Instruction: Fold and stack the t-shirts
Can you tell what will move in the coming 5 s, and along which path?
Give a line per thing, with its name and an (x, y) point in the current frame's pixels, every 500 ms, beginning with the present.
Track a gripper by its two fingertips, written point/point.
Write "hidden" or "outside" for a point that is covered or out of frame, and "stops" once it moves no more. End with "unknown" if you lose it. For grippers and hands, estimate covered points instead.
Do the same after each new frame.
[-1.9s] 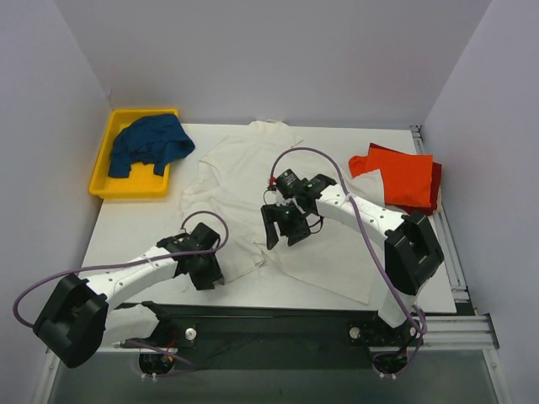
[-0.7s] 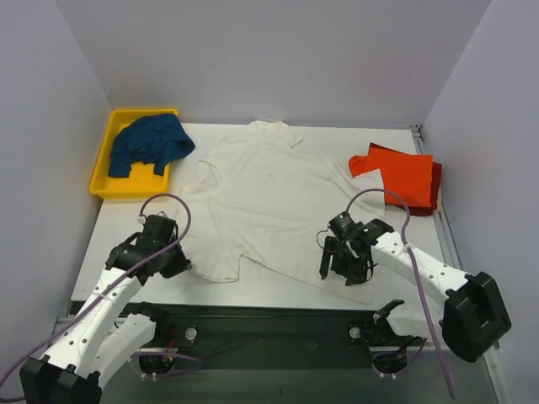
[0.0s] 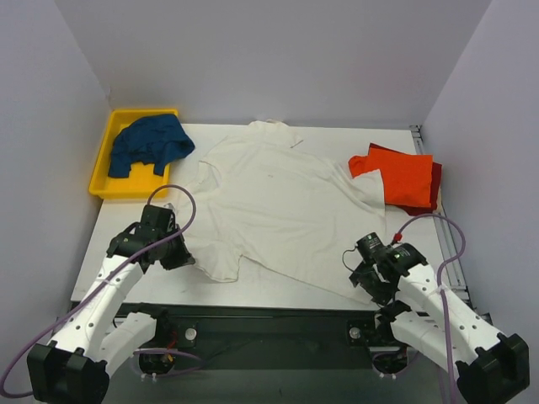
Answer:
white t-shirt: (281, 210) (281, 210) (280, 209) (280, 209) (280, 209) (280, 208) (279, 203) stops
robot's left gripper: (193, 261)/(193, 261) (194, 253)/(194, 253) (191, 247)/(191, 247) (191, 247)/(191, 247) (194, 250)/(194, 250) (191, 244)/(191, 244) (175, 217)/(175, 217) (177, 209)/(177, 209) stops
robot's right gripper: (357, 286)/(373, 299) (356, 294)/(373, 304) (337, 280)/(353, 286) (338, 288)/(350, 294) (347, 297)/(359, 303) (339, 286)/(350, 288) (303, 242)/(313, 243) (306, 245)/(318, 247) (318, 277)/(330, 280) (312, 277)/(325, 280) (316, 282)/(319, 282)

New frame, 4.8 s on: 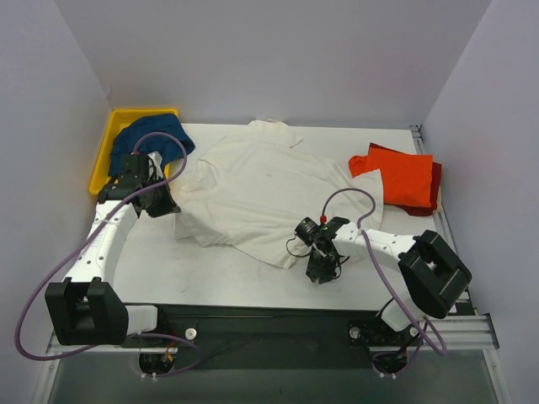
white t-shirt: (278, 199) (278, 205) (278, 213) (278, 217) (278, 214) (279, 207) stops
robot's left gripper: (178, 209)/(178, 209) (175, 221)/(175, 221) (168, 244)/(168, 244) (167, 250)/(167, 250) (194, 212)/(194, 212) (205, 173)/(205, 173) (211, 165)/(211, 165) (205, 155)/(223, 152) (175, 205)/(193, 199) (172, 218)/(187, 212) (174, 223)/(188, 218)
robot's right gripper: (314, 280)/(320, 281) (326, 290)/(329, 290) (346, 311)/(349, 311) (354, 320)/(358, 320) (352, 291)/(355, 292) (362, 262)/(365, 264) (369, 252)/(372, 253) (362, 239)/(383, 249) (338, 252)/(361, 261) (339, 256)/(362, 265) (341, 260)/(364, 268)

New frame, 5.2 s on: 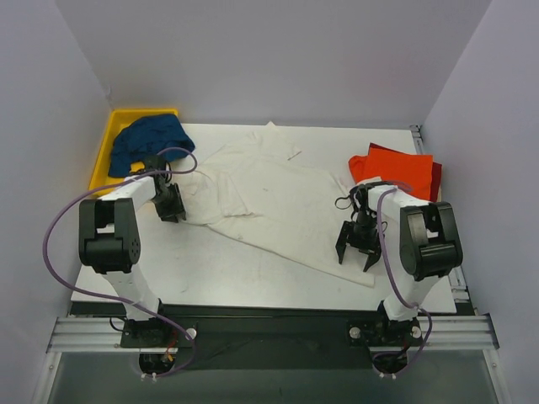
white t-shirt: (280, 203) (280, 203) (280, 203) (280, 204) (280, 218) (281, 229) stops
robot's left gripper: (178, 220)/(185, 218) (176, 216)/(178, 216) (178, 200)/(190, 197) (207, 208)/(217, 205) (199, 233)/(208, 229) (186, 253)/(197, 248) (205, 246)/(217, 241) (211, 240)/(223, 237) (219, 239)/(224, 238) (233, 230)/(233, 230) (252, 218)/(252, 218)
robot's right gripper: (342, 262)/(365, 270) (342, 264)/(366, 272) (339, 244)/(363, 251) (315, 243)/(337, 249) (313, 260)/(336, 265) (314, 275)/(337, 279) (309, 263)/(333, 268) (310, 263)/(334, 268) (311, 262)/(335, 267) (312, 262)/(336, 267) (316, 259)/(341, 265)

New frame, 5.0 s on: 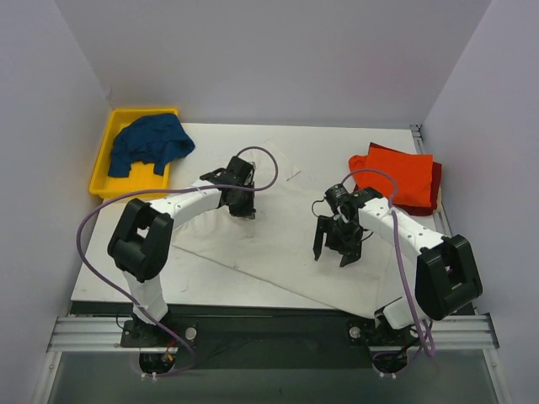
white t-shirt: (282, 229) (283, 229) (283, 229) (282, 229) (278, 231) (270, 240) (265, 245) stops
robot's left gripper: (254, 217)/(254, 217) (263, 219)/(263, 219) (260, 212)/(279, 212) (222, 205)/(243, 199) (208, 234)/(229, 224) (197, 262)/(217, 247) (190, 276)/(210, 259) (188, 278)/(208, 260) (174, 244)/(197, 227) (192, 185)/(217, 178) (207, 174)/(230, 170)
robot's right gripper: (317, 259)/(341, 265) (319, 260)/(343, 266) (320, 260)/(344, 266) (323, 265)/(348, 270) (325, 265)/(349, 268) (324, 264)/(349, 266) (322, 266)/(347, 269) (321, 268)/(346, 272) (327, 236)/(351, 242) (354, 201)/(373, 210) (355, 208)/(368, 213)

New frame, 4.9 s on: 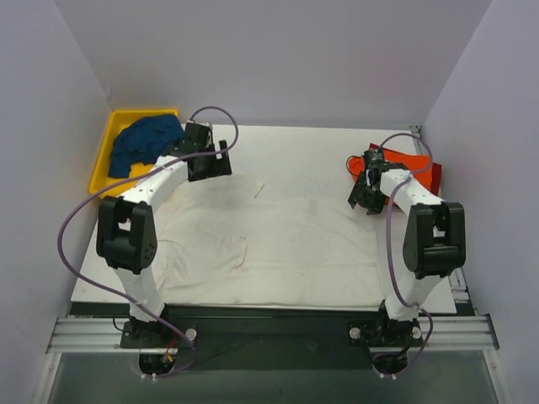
robot's left gripper: (206, 177)/(230, 172) (212, 161)/(234, 158) (212, 157)/(228, 154) (217, 163)/(223, 162) (219, 164)/(219, 164) (204, 174)/(204, 174) (203, 176)/(203, 176) (199, 173)/(199, 173) (197, 179)/(197, 179) stops
robot's right gripper: (355, 207)/(369, 212) (354, 210)/(367, 215) (355, 213)/(368, 217) (355, 212)/(368, 216) (359, 212)/(372, 217) (361, 203)/(374, 208) (353, 215)/(366, 219) (343, 226)/(357, 230) (348, 222)/(364, 227) (354, 209)/(367, 213) (364, 208)/(377, 212)

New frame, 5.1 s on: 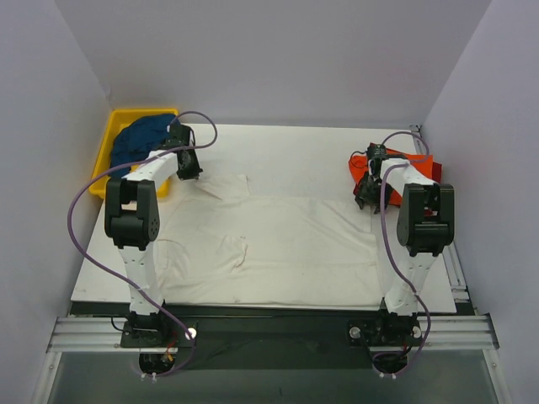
white t-shirt: (264, 243) (264, 243) (264, 243) (264, 242) (265, 227) (264, 219) (264, 225) (264, 231) (264, 237) stops
robot's left gripper: (196, 177)/(196, 177) (197, 173)/(197, 173) (199, 172)/(199, 172) (202, 167)/(202, 167) (213, 132)/(213, 132) (215, 145)/(215, 145) (194, 166)/(194, 166) (176, 181)/(176, 181) (173, 200)/(173, 200) (175, 212)/(175, 212) (175, 215)/(175, 215)
robot's right gripper: (363, 208)/(376, 212) (365, 208)/(368, 209) (365, 210)/(368, 211) (364, 206)/(367, 207) (366, 187)/(369, 188) (367, 180)/(369, 181) (369, 198)/(371, 199) (374, 213)/(376, 214) (374, 221)/(377, 222) (368, 218)/(388, 226) (321, 208)/(338, 212)

